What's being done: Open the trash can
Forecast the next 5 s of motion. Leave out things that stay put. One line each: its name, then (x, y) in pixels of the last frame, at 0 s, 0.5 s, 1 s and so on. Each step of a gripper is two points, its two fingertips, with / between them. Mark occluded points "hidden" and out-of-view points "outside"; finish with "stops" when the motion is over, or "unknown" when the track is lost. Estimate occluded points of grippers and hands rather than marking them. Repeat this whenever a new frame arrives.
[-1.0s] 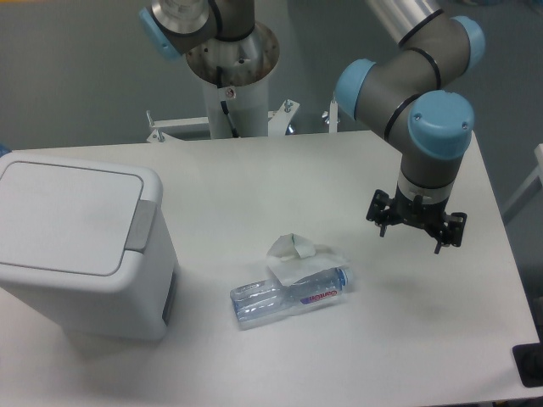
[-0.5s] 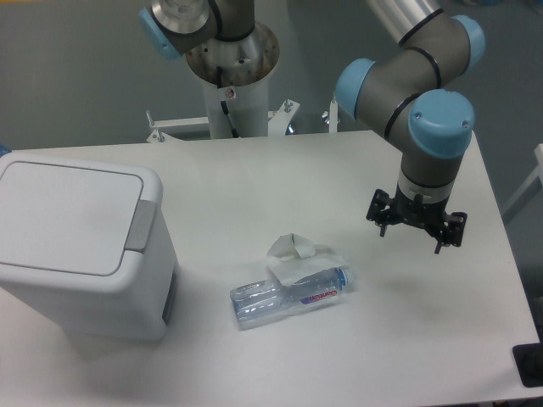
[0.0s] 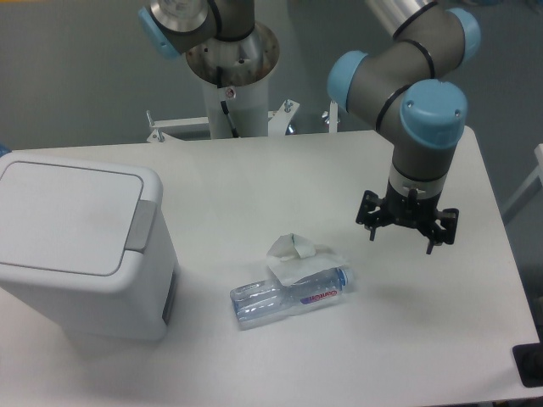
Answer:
white trash can lid: (66, 217) (66, 217) (66, 217) (66, 217) (66, 217) (66, 217) (66, 217) (66, 217) (65, 216) (62, 212) (58, 208)
gripper: (430, 247)/(379, 234) (397, 247)/(342, 244) (359, 245)/(301, 243) (336, 240)/(274, 236) (316, 239)/(253, 233) (259, 237)/(194, 229) (215, 232)/(152, 221) (212, 236)/(150, 225) (213, 239)/(152, 228) stops

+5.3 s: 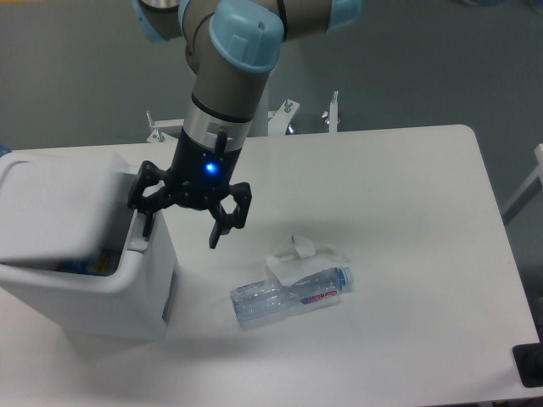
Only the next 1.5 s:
white trash can lid: (56, 206) (23, 191) (5, 182) (5, 182)
gripper: (211, 242)/(150, 232) (212, 242)/(150, 232) (241, 239)/(179, 231) (352, 238)/(294, 231)

